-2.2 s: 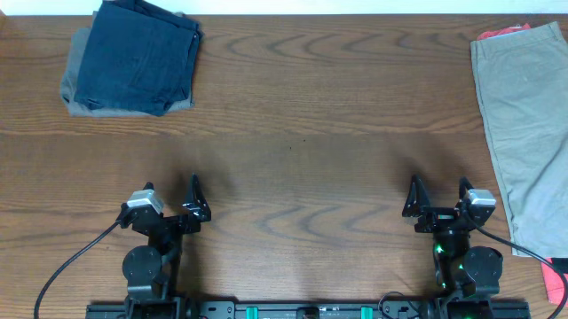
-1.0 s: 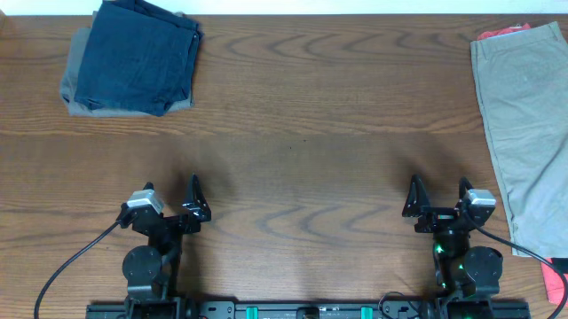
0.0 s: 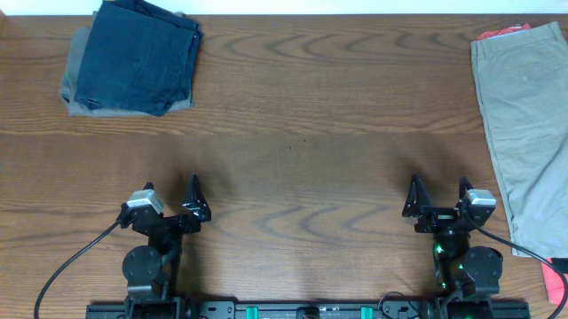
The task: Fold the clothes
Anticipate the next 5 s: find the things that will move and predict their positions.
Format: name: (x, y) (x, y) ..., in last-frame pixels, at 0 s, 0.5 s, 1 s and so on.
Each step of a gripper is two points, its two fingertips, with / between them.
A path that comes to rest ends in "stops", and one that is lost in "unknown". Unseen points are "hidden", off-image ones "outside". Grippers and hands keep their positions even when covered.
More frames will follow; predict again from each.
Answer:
right gripper: (415, 175)/(463, 177) (415, 175)/(463, 177) (416, 174)/(465, 175) (389, 205)/(406, 179) (417, 146)/(462, 132) (454, 31)/(488, 22) (462, 51)/(489, 47) (465, 62)/(485, 57) (472, 55)/(486, 51) (482, 47)/(491, 45) (493, 40)/(499, 38)

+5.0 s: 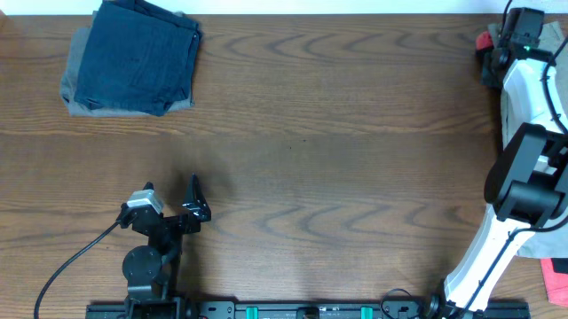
khaki shorts: (541, 136) (539, 131) (422, 149) (359, 177) (333, 182) stops
right gripper: (493, 40)/(499, 38) (489, 28)/(494, 27) (364, 45)/(369, 42) (268, 122)/(271, 109) (253, 174)/(247, 136) (391, 131)/(407, 105) (451, 155)/(469, 136) (434, 186)/(445, 168) (434, 189)/(443, 171) (432, 184)/(441, 169) (438, 185)/(443, 177)

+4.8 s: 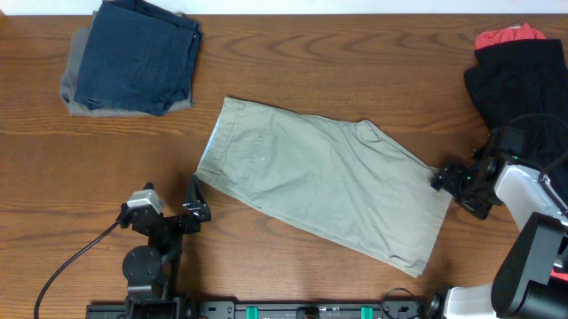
khaki shorts: (333, 180) (332, 175) (329, 164) (329, 155) (332, 150) stops
left gripper: (149, 183)/(194, 175) (149, 183)/(194, 175) (149, 183)/(194, 175) (149, 183)/(194, 175) (149, 183)/(194, 175) (156, 182)/(199, 176) (175, 180)/(212, 179) (193, 157)/(220, 165) (210, 118)/(226, 140) (219, 107)/(229, 132) (215, 122)/(225, 148)
right gripper: (433, 184)/(441, 170) (441, 177)/(444, 172) (434, 157)/(438, 150) (430, 130)/(436, 115) (438, 112)/(448, 86) (435, 122)/(446, 96) (438, 123)/(449, 96) stops

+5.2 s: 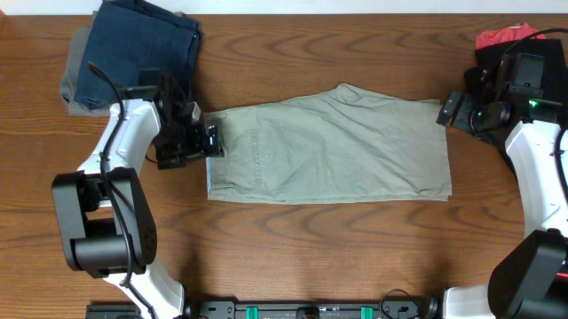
khaki shorts: (332, 150) (332, 150) (332, 150) (333, 150) (314, 154) (282, 160) (278, 163) (289, 166) (299, 169) (309, 170) (317, 170)
left gripper: (213, 128)/(223, 155) (220, 139)/(229, 163) (223, 141)/(233, 164) (227, 150)/(235, 167) (202, 156)/(205, 163) (185, 135)/(187, 141) (208, 127)/(211, 131) (241, 143)/(245, 146) (274, 158)/(279, 161) (304, 166)/(309, 169) (332, 168)/(337, 170)

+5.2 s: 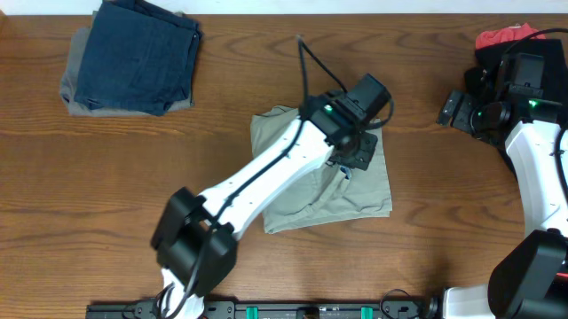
khaki shorts: (320, 170) (327, 169) (327, 169) (327, 169) (327, 169) (327, 169) (333, 173) (344, 184) stops
left gripper: (343, 168)/(349, 171) (367, 169)/(374, 173) (359, 178)/(373, 183) (360, 169)/(380, 176) (363, 168)/(380, 174) (366, 180)/(375, 183) (372, 200)/(382, 205) (368, 212)/(387, 219) (345, 198)/(369, 205) (342, 211)/(368, 218) (349, 234)/(376, 243)

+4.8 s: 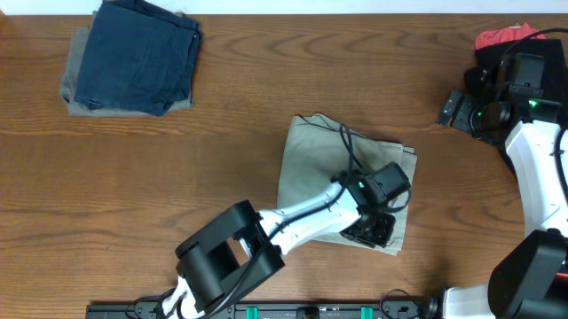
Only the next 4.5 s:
left gripper: (353, 237)/(380, 246) (342, 230)/(371, 238) (282, 198)/(311, 204) (264, 190)/(293, 193) (264, 190)/(293, 194) (264, 191)/(293, 194) (273, 167)/(290, 182) (285, 142)/(289, 170) (294, 154)/(299, 174) (303, 171)/(308, 179)
right gripper: (439, 123)/(451, 96) (439, 123)/(451, 96) (437, 122)/(449, 97) (391, 129)/(401, 112) (382, 147)/(389, 131) (386, 161)/(389, 147) (403, 149)/(410, 125) (411, 135)/(419, 108) stops

